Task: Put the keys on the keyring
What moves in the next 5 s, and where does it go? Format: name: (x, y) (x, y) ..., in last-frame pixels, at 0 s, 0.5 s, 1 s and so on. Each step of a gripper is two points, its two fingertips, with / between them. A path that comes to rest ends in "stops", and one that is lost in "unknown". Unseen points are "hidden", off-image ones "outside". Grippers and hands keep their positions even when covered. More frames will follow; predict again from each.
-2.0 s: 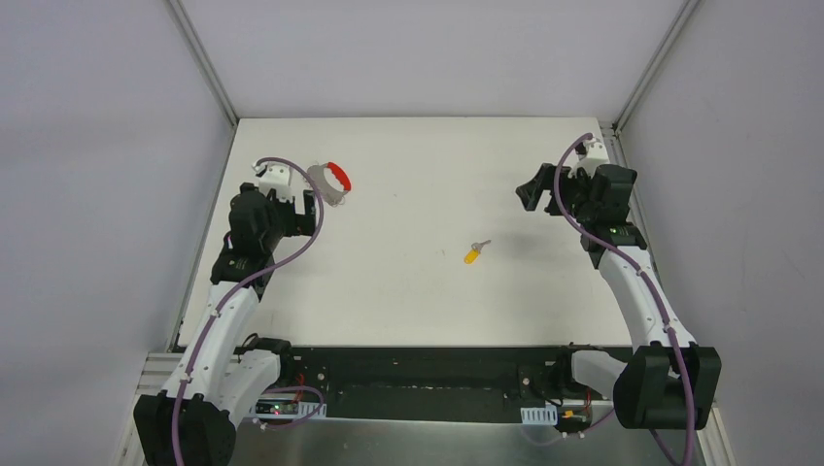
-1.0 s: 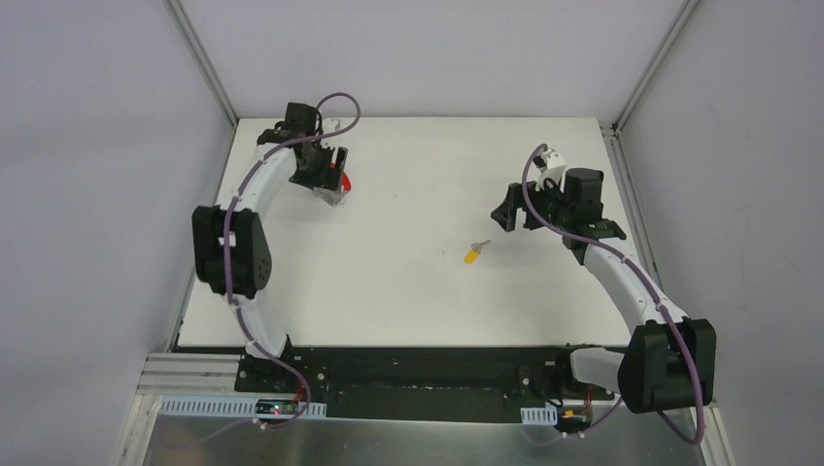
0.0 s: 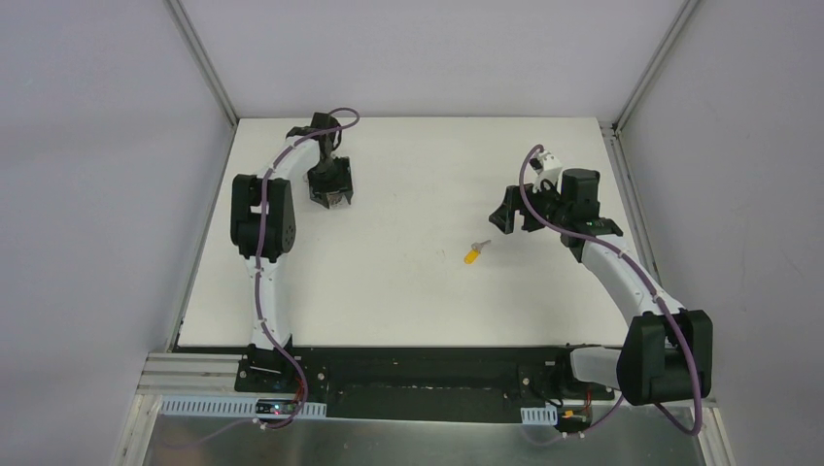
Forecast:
metal keyring holder with red handle: (330, 183) (330, 183) (331, 183) (338, 184) (350, 202) (374, 226) (396, 248) (406, 257) stops
robot's left gripper: (328, 205)/(348, 202) (328, 200)/(348, 195) (332, 169)/(354, 163) (341, 181)/(362, 172) (360, 209)/(383, 202) (407, 251)/(429, 255) (383, 226)/(406, 237) (355, 211)/(382, 222) (360, 204)/(383, 214) (384, 255)/(400, 265) (380, 271)/(395, 281)

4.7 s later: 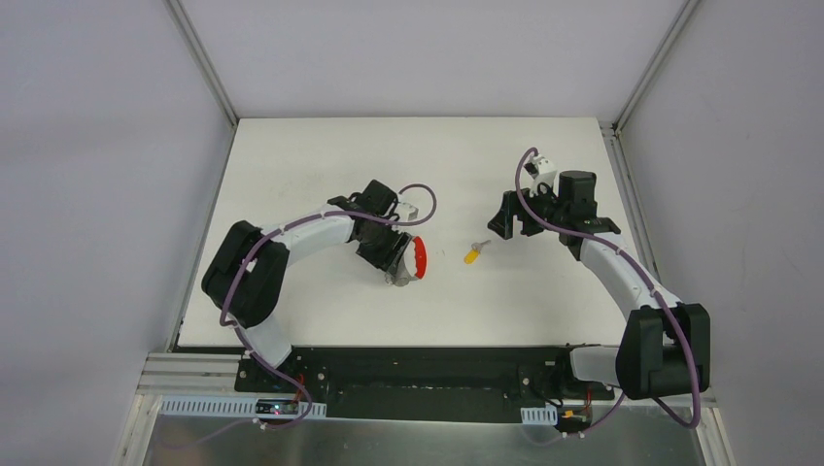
metal keyring holder with red handle: (406, 257) (406, 257) (406, 258) (407, 260) (408, 261) (410, 263) (435, 274) (457, 271) (473, 265) (467, 266) (466, 264)
robot's left gripper: (380, 264)/(395, 274) (382, 274)/(396, 283) (396, 267)/(406, 279) (404, 270)/(411, 282) (406, 278)/(408, 282) (410, 283)/(410, 285) (430, 262)/(431, 263) (452, 240)/(453, 242) (463, 229)/(464, 230) stops
robot's right gripper: (489, 224)/(517, 216) (489, 224)/(517, 216) (489, 225)/(517, 216) (489, 225)/(517, 216) (489, 228)/(516, 219) (489, 228)/(516, 219) (480, 220)/(504, 209) (470, 213)/(474, 198) (467, 233)/(467, 226) (467, 231)/(466, 228) (465, 233)/(465, 233)

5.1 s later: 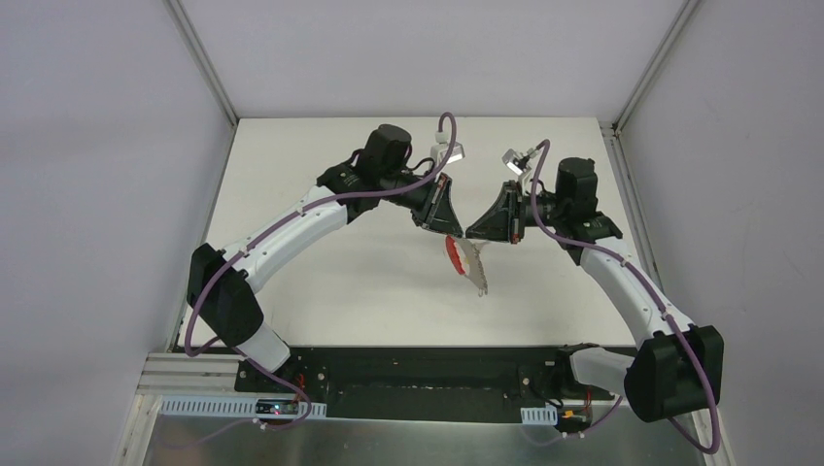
metal keyring holder with red handle: (466, 263) (459, 264) (457, 274) (453, 275) (448, 276) (446, 269) (454, 263) (460, 259) (461, 259) (449, 261) (447, 263)
robot's left gripper: (464, 231)/(465, 232) (448, 220)/(451, 230) (449, 230)/(450, 241) (453, 239)/(453, 246) (454, 241)/(454, 243) (457, 228)/(457, 229) (466, 217)/(467, 218) (465, 221)/(465, 222) (463, 224)/(463, 226) (446, 229)/(448, 240) (449, 236)/(450, 245)
robot's right gripper: (465, 233)/(465, 233) (458, 234)/(458, 234) (454, 245)/(454, 245) (453, 244)/(453, 244) (453, 247)/(453, 247) (465, 236)/(468, 224) (465, 231)/(466, 224) (466, 228)/(466, 226) (466, 231)/(466, 231) (456, 242)/(456, 241) (452, 244)/(452, 244)

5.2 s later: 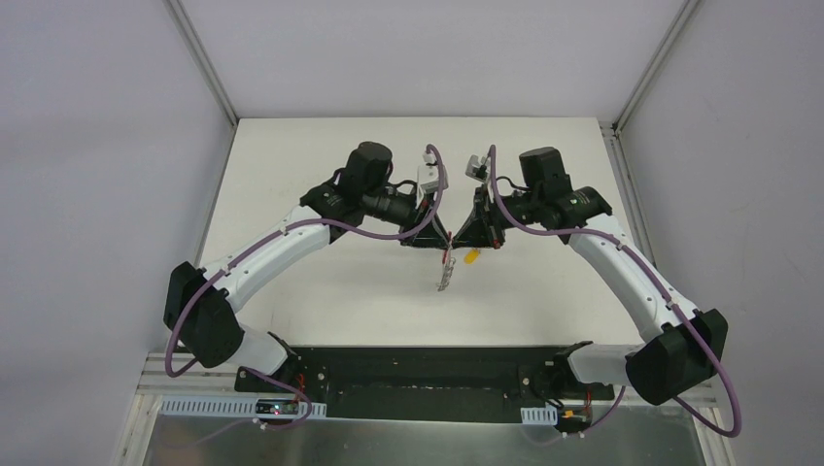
robot's left gripper: (451, 238)/(451, 244) (453, 241)/(453, 242) (462, 234)/(462, 235) (465, 230)/(465, 231) (461, 231)/(462, 236) (453, 233)/(454, 242) (454, 237)/(454, 242) (456, 239)/(457, 241) (462, 238)/(462, 239) stops
robot's right gripper: (452, 244)/(452, 244) (452, 245)/(452, 244) (464, 238)/(465, 230) (465, 236)/(465, 234) (465, 236)/(465, 236) (457, 245)/(457, 244) (456, 244)/(456, 244) (456, 244)/(456, 244) (467, 241)/(469, 234) stops

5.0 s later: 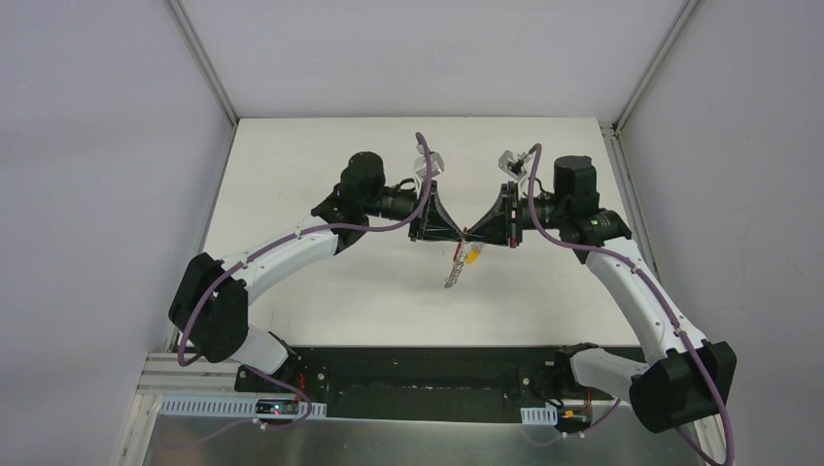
metal keyring holder with red handle: (457, 260) (481, 250) (507, 246) (514, 252) (519, 256) (513, 261) (509, 265) stops
key with yellow tag: (476, 251) (476, 251) (476, 251) (469, 252) (461, 254) (442, 265) stops
robot's left gripper: (465, 233)/(465, 235) (450, 219)/(457, 232) (448, 226)/(463, 232) (482, 231)/(496, 235) (474, 256)/(486, 258) (443, 259)/(455, 267) (444, 254)/(452, 268) (447, 254)/(452, 266) (449, 259)/(452, 265) stops
robot's right gripper: (465, 236)/(465, 236) (480, 227)/(480, 227) (518, 219)/(518, 219) (530, 233)/(530, 233) (530, 235)/(530, 234) (528, 238)/(528, 238) (525, 243)/(525, 243) stops

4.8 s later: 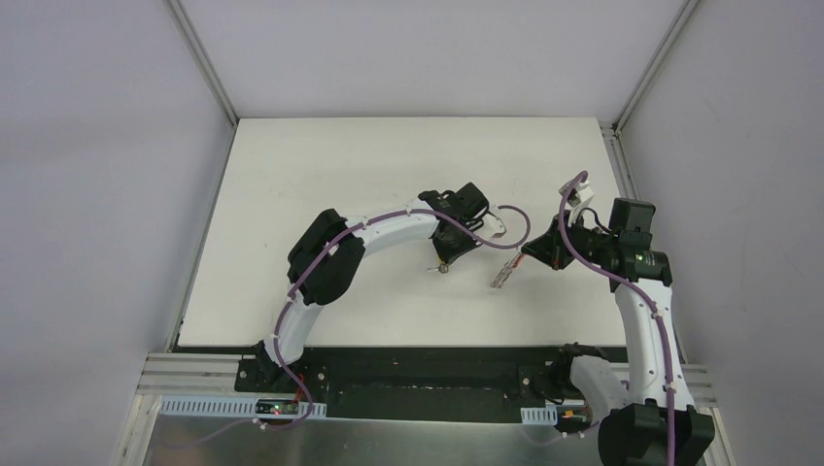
metal keyring holder with red handle: (507, 269) (507, 272) (493, 270) (466, 272) stops
key with yellow tag: (442, 265) (438, 269) (442, 253) (455, 261) stops
robot's left gripper: (450, 261)/(451, 263) (446, 264)/(446, 265) (444, 245)/(444, 246) (457, 248)/(457, 249) (465, 252)/(465, 253) stops
robot's right gripper: (523, 248)/(523, 247) (520, 250)/(520, 250) (499, 248)/(499, 248) (470, 248)/(470, 248) stops

